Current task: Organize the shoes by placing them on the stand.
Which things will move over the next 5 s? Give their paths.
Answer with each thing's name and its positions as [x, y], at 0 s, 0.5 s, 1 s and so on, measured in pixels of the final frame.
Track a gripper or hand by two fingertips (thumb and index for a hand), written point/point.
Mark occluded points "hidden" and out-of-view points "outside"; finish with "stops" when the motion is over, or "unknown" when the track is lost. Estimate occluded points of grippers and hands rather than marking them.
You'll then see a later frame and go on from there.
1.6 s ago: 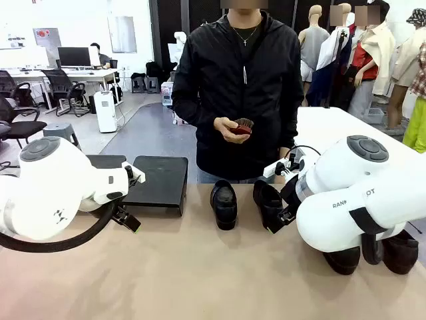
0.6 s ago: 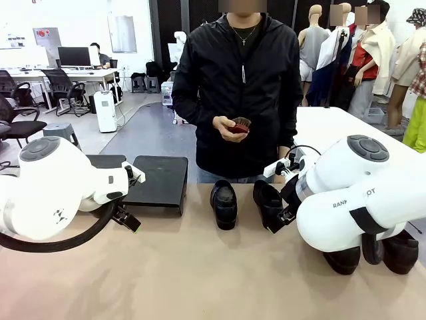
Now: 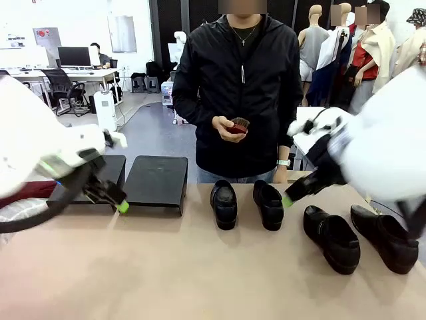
black leather slip-on shoe: [332, 239] [332, 239] [332, 239] [331, 234] [324, 205] [261, 150] [248, 147] [248, 145] [250, 144] [253, 144] [278, 157]
red wooden shoe brush: [238, 127] [238, 128] [237, 130] [232, 135] [230, 135] [225, 126] [229, 118] [237, 122] [226, 122] [215, 121] [221, 123]
hand on the left: [234, 125]/[246, 135] [234, 126]/[246, 136] [232, 128]/[245, 138] [226, 133]/[241, 141] [224, 133]/[240, 141] [220, 123]/[233, 133] [228, 112]/[235, 121] [236, 118]/[245, 117] [224, 120]/[235, 122] [211, 121]/[226, 127] [218, 124]/[232, 130]
hand on the right: [274, 185]/[279, 193] [292, 177]/[293, 188] [314, 180]/[316, 196] [342, 217]/[361, 239] [339, 197]/[355, 223] [270, 140]/[279, 162] [256, 136]/[264, 157] [257, 135]/[264, 155] [260, 134]/[267, 155] [263, 133]/[270, 155] [292, 146]/[301, 167]
robot's left gripper: [125, 208]/[100, 199] [39, 176]/[28, 175] [29, 179]/[18, 179] stops
robot's right gripper: [312, 192]/[286, 202] [414, 172]/[388, 168] outside/[402, 165] [423, 172]/[395, 166] outside/[399, 162] outside [357, 176]/[328, 175] [312, 160]/[283, 159] outside/[396, 163] [409, 163]/[373, 153] [320, 153]/[291, 149]

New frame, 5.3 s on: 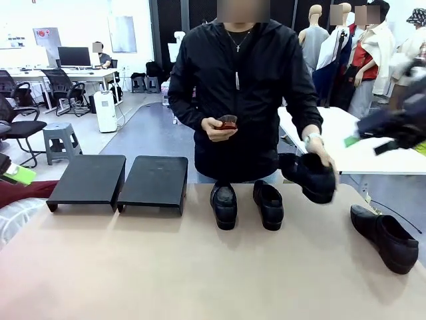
black leather slip-on shoe: [308, 177] [323, 212] [336, 240] stops
red wooden shoe brush: [226, 123] [230, 126] [233, 127] [229, 125] [218, 123] [212, 121] [210, 121] [214, 121] [223, 121] [232, 121] [235, 123]
hand on the left: [222, 124]/[237, 130] [225, 125]/[241, 133] [228, 126]/[243, 134] [224, 125]/[239, 132] [214, 123]/[230, 130] [208, 122]/[223, 128] [205, 121]/[221, 127] [211, 122]/[225, 128] [221, 122]/[234, 128] [228, 122]/[242, 129] [232, 123]/[246, 130]
hand on the right: [326, 165]/[337, 188] [341, 205]/[352, 229] [354, 230]/[365, 252] [337, 192]/[349, 205] [276, 170]/[270, 171] [264, 180]/[267, 187] [261, 184]/[266, 192] [263, 183]/[268, 191] [269, 180]/[273, 188] [280, 177]/[284, 186] [374, 183]/[367, 193]
robot's right gripper: [380, 155]/[352, 145] [396, 159]/[368, 148] [396, 159]/[368, 148] [419, 165]/[391, 151] [407, 153]/[378, 145] [290, 165]/[262, 164] [247, 183]/[220, 179] [248, 185]/[222, 180] [247, 197]/[222, 190] [244, 204]/[224, 199] [238, 207]/[230, 205]

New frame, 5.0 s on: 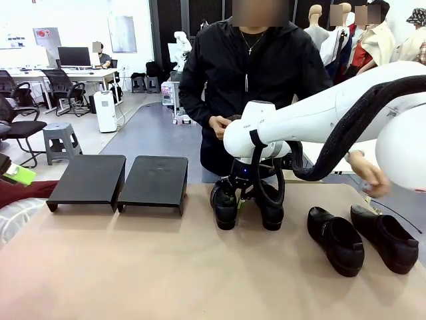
black leather strap shoe: [224, 205] [224, 205] [230, 252] [233, 255] [208, 263] [169, 270] [160, 263] [160, 263] [160, 263] [160, 263] [162, 260]
black leather slip-on shoe: [386, 239] [386, 239] [386, 239] [386, 239] [387, 234] [387, 211] [372, 185] [337, 169] hidden [254, 148] [250, 145]
red wooden shoe brush: [235, 123] [238, 124] [240, 125] [240, 125] [238, 125] [236, 125] [236, 124] [233, 122] [226, 121] [214, 121] [210, 120]
hand on the left: [232, 123]/[246, 130] [233, 124]/[248, 131] [235, 125]/[250, 132] [235, 125]/[250, 132] [234, 125]/[249, 133] [233, 124]/[246, 132] [233, 123]/[246, 131] [230, 121]/[243, 130] [222, 121]/[236, 128] [210, 121]/[225, 128] [206, 120]/[221, 126]
hand on the right: [374, 183]/[367, 193] [404, 233]/[420, 244] [405, 239]/[418, 247] [406, 239]/[418, 247] [409, 233]/[421, 242] [409, 206]/[421, 215] [401, 182]/[413, 188] outside outside [265, 136]/[274, 152] [258, 132]/[266, 151]
robot's right gripper: [238, 207]/[230, 205] [233, 208]/[232, 208] [243, 252]/[241, 252] [247, 260]/[246, 260] [218, 269]/[217, 269] [178, 278]/[177, 277] [172, 272]/[167, 271] [184, 269]/[162, 266] [195, 262]/[160, 258] [222, 251]/[186, 257] [152, 277]/[112, 292]

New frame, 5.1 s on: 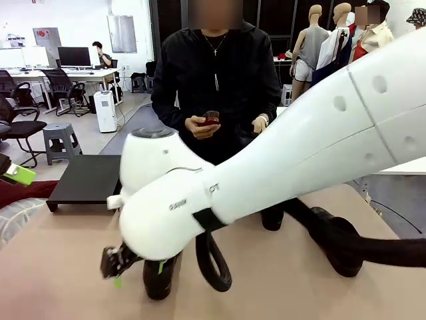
black leather slip-on shoe: [249, 145] [249, 145] [252, 143] [255, 141] [256, 141] [258, 141] [260, 140] [261, 139] stops
red wooden shoe brush: [209, 119] [212, 119] [224, 114] [245, 111] [249, 115] [250, 115] [250, 112] stops
hand on the left: [205, 120]/[220, 125] [209, 120]/[223, 126] [222, 111]/[233, 118] [243, 109]/[253, 107] [246, 112]/[257, 110] [248, 109]/[258, 108] [248, 108]/[259, 107] stops
hand on the right: [256, 131]/[264, 151] [257, 130]/[264, 151] [259, 130]/[265, 155] [264, 129]/[269, 154] [265, 129]/[270, 155] [266, 131]/[270, 156] [270, 129]/[273, 154] [270, 127]/[274, 152] [269, 125]/[273, 150] stops
robot's left gripper: [31, 179]/[20, 178] [31, 179]/[19, 178] [31, 179]/[20, 178] [31, 179]/[20, 178] [31, 179]/[20, 178] [31, 179]/[20, 178] [45, 179]/[26, 183] [176, 220]/[130, 223] [202, 220]/[159, 224] [202, 222]/[164, 222] [203, 247]/[170, 249]
robot's right gripper: [158, 269]/[119, 281] [254, 234]/[218, 220] [369, 218]/[335, 191] [398, 228]/[369, 202] [402, 231]/[370, 204] stops

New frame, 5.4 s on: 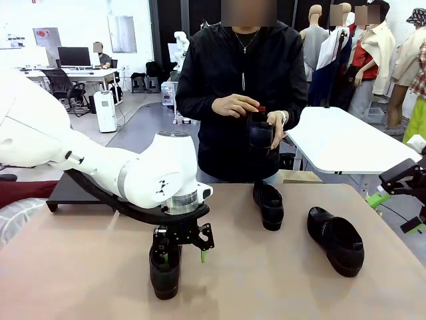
black leather strap shoe: [166, 259] [166, 259] [170, 259] [159, 245] [127, 214] [35, 197] [12, 206] [13, 198] [55, 159] [67, 159] [73, 167]
black leather slip-on shoe: [260, 136] [262, 137] [266, 138] [268, 138] [270, 137] [271, 134] [268, 130] [268, 128] stops
red wooden shoe brush: [252, 110] [254, 111] [256, 110] [257, 110] [259, 109] [258, 107] [258, 105] [257, 104] stops
hand on the right: [269, 123]/[272, 149] [272, 124]/[276, 149] [275, 126]/[278, 151] [278, 125]/[283, 150] [279, 123]/[285, 148] [280, 122]/[285, 147] [278, 118]/[282, 143] [277, 115]/[282, 141] stops
robot's left gripper: [203, 260]/[171, 262] [200, 259]/[176, 261] [189, 264]/[183, 264] [182, 257]/[181, 257] [137, 223]/[135, 223] [40, 206]/[39, 206] [23, 211]/[22, 211] [25, 201]/[24, 201] [65, 159]/[64, 159] [71, 165]/[70, 164] [77, 171]/[76, 171]

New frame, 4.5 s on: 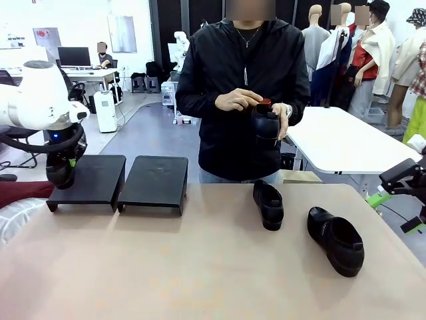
black leather strap shoe: [67, 159] [73, 167] stops
black leather slip-on shoe: [266, 126] [268, 125] [268, 125] [268, 125] [269, 125] [267, 124] [263, 124] [259, 125] [258, 127] [275, 134] [321, 162]
red wooden shoe brush: [257, 103] [258, 102] [258, 101] [258, 101] [257, 100] [255, 100] [246, 97] [232, 93] [227, 97] [232, 100] [242, 102]
hand on the left: [252, 100]/[263, 99] [253, 99]/[264, 98] [253, 99]/[264, 97] [253, 98]/[264, 97] [252, 98]/[263, 97] [250, 98]/[260, 97] [241, 92]/[251, 94] [228, 86]/[237, 92] [224, 90]/[233, 97] [229, 93]/[239, 100] [240, 96]/[249, 103]
hand on the right: [275, 114]/[279, 139] [277, 113]/[282, 138] [277, 112]/[282, 137] [278, 111]/[283, 137] [278, 111]/[283, 137] [277, 111]/[282, 137] [273, 110]/[279, 137] [269, 111]/[276, 138] [268, 113]/[277, 139] [286, 118]/[296, 144] [337, 151]/[348, 168]
robot's left gripper: [71, 165]/[70, 164] [77, 171]/[76, 171] [82, 169]/[70, 167] [85, 157]/[58, 154] [72, 165]/[46, 160] [47, 194]/[38, 189] [45, 191]/[35, 186] stops
robot's right gripper: [402, 231]/[370, 204] [402, 231]/[370, 204] [402, 231]/[370, 204] [402, 231]/[370, 204] [402, 231]/[370, 204] [402, 231]/[370, 204] [402, 231]/[370, 204] [402, 231]/[370, 204] [402, 231]/[370, 204] [386, 216]/[351, 198] outside/[410, 196]

